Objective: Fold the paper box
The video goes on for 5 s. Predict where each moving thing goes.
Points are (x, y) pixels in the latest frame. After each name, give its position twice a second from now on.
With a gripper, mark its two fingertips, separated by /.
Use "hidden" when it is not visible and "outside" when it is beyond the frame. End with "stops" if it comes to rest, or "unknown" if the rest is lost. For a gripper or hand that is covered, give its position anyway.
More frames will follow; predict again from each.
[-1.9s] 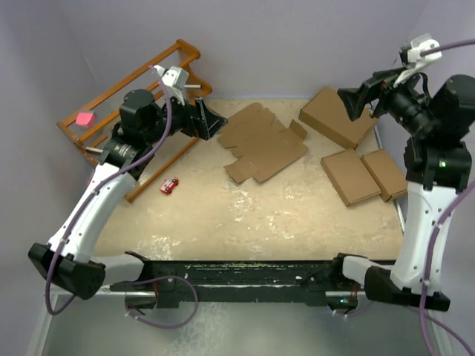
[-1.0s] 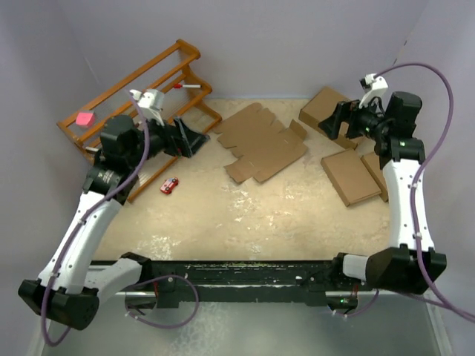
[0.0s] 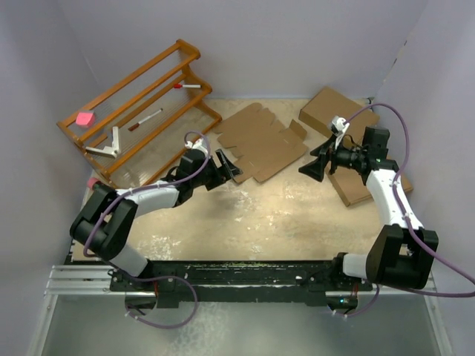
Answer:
flat cardboard box blank: (262, 143) (262, 143) (264, 153) (267, 187) (271, 215) (271, 215) (271, 215) (273, 215) (262, 194) stops
robot's left gripper: (226, 179)/(241, 171) (225, 175)/(235, 168) (233, 173)/(233, 173) (225, 209)/(226, 209) (213, 206)/(227, 205) (230, 180)/(241, 180) (236, 188)/(243, 187) (246, 188)/(246, 188) (246, 163)/(246, 163) stops
robot's right gripper: (299, 168)/(310, 153) (299, 169)/(310, 153) (300, 170)/(311, 153) (295, 180)/(303, 160) (295, 178)/(305, 164) (295, 175)/(305, 162) (295, 175)/(305, 162) (295, 175)/(305, 162) (296, 172)/(305, 154) (298, 169)/(308, 155) (292, 174)/(297, 164)

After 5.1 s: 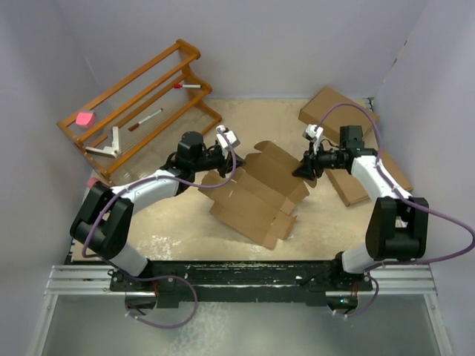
flat cardboard box blank: (260, 193) (259, 192) (260, 196) (261, 197) (263, 188) (264, 180) (267, 169) (267, 168) (267, 166) (267, 166) (265, 173)
robot's left gripper: (246, 162)/(246, 162) (227, 154)/(234, 160) (178, 167)/(195, 166) (191, 186)/(202, 186) (197, 193)/(207, 193) (189, 191)/(198, 190) (195, 160)/(206, 165) (205, 112)/(216, 138) (223, 125)/(223, 143) (236, 142)/(232, 158) (243, 147)/(237, 164)
robot's right gripper: (292, 173)/(295, 168) (296, 172)/(296, 172) (297, 174)/(297, 174) (298, 176)/(298, 176) (298, 175)/(298, 175) (302, 163)/(302, 163) (305, 154)/(305, 154) (311, 147)/(311, 147) (311, 153)/(311, 153) stops

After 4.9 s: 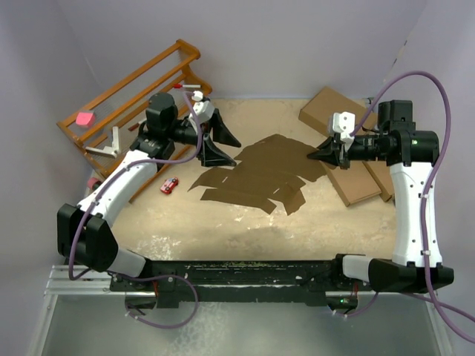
flat cardboard box blank: (265, 173) (265, 173) (266, 169) (267, 166) (268, 165) (268, 167) (269, 165) (270, 150) (270, 131) stops
robot's left gripper: (241, 146)/(236, 163) (243, 150)/(238, 167) (246, 153)/(243, 170) (247, 156)/(246, 164) (248, 155)/(248, 163) (250, 159)/(250, 160) (245, 151)/(246, 155) (168, 122)/(182, 129) (176, 136)/(180, 134) (195, 135)/(194, 135) (200, 140)/(198, 143)
robot's right gripper: (308, 154)/(308, 154) (308, 154)/(308, 154) (308, 152)/(308, 152) (308, 151)/(308, 151) (307, 152)/(307, 152) (306, 152)/(306, 152) (305, 151)/(305, 151) (309, 141)/(309, 141) (318, 118)/(318, 118) stops

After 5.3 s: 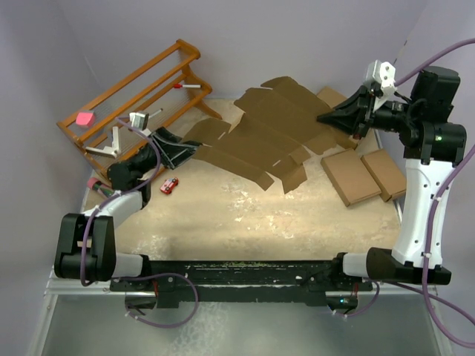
robot's left gripper: (201, 143)/(200, 148) (207, 150)/(205, 157) (207, 151)/(204, 158) (209, 153)/(205, 163) (218, 159)/(214, 168) (223, 161)/(221, 167) (206, 149)/(204, 160) (187, 143)/(185, 143) (203, 139)/(200, 139) (211, 141)/(208, 143) (215, 146)/(212, 149)

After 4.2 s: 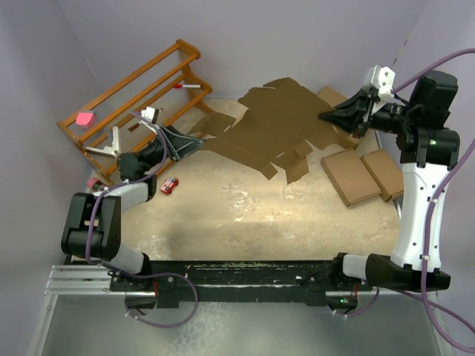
flat cardboard box blank: (273, 128) (273, 130) (273, 131) (274, 132) (276, 128) (276, 130) (273, 144) (273, 156) (273, 169) (273, 171) (271, 173)
robot's left gripper: (207, 140)/(205, 141) (214, 144)/(211, 146) (215, 147)/(212, 150) (215, 147)/(211, 151) (220, 150)/(217, 155) (214, 144)/(212, 151) (191, 147)/(196, 149) (194, 175)/(198, 175) (209, 179)/(212, 179) (218, 169)/(218, 169) (224, 181)/(226, 181)
robot's right gripper: (320, 113)/(320, 113) (320, 112)/(320, 112) (321, 112)/(321, 112) (321, 111)/(321, 111) (322, 110)/(322, 110) (321, 112)/(321, 112) (314, 130)/(314, 130) (308, 145)/(308, 145) (307, 154)/(307, 154) stops

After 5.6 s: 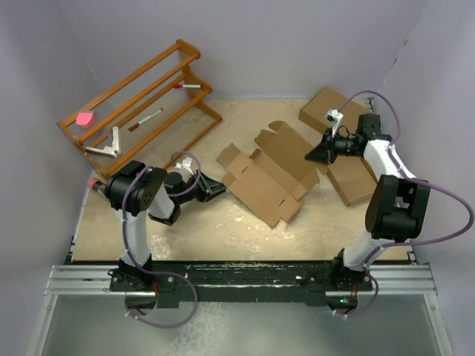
flat cardboard box blank: (271, 174) (270, 174) (271, 174) (271, 174) (272, 175) (272, 177) (273, 178) (274, 178) (275, 175) (278, 160) (278, 156)
robot's left gripper: (225, 188)/(227, 185) (225, 187)/(226, 182) (227, 188)/(229, 182) (232, 188)/(233, 183) (232, 190)/(234, 186) (235, 192)/(237, 188) (237, 190)/(239, 188) (240, 193)/(240, 192) (239, 194)/(240, 193) (222, 177)/(229, 176) (247, 191)/(258, 202)
robot's right gripper: (305, 156)/(305, 156) (305, 156)/(305, 156) (305, 158)/(305, 158) (305, 158)/(305, 158) (305, 158)/(305, 158) (305, 158)/(305, 158) (304, 158)/(304, 158) (304, 158)/(304, 158) (303, 159)/(303, 159) (309, 147)/(309, 147) (310, 142)/(310, 142)

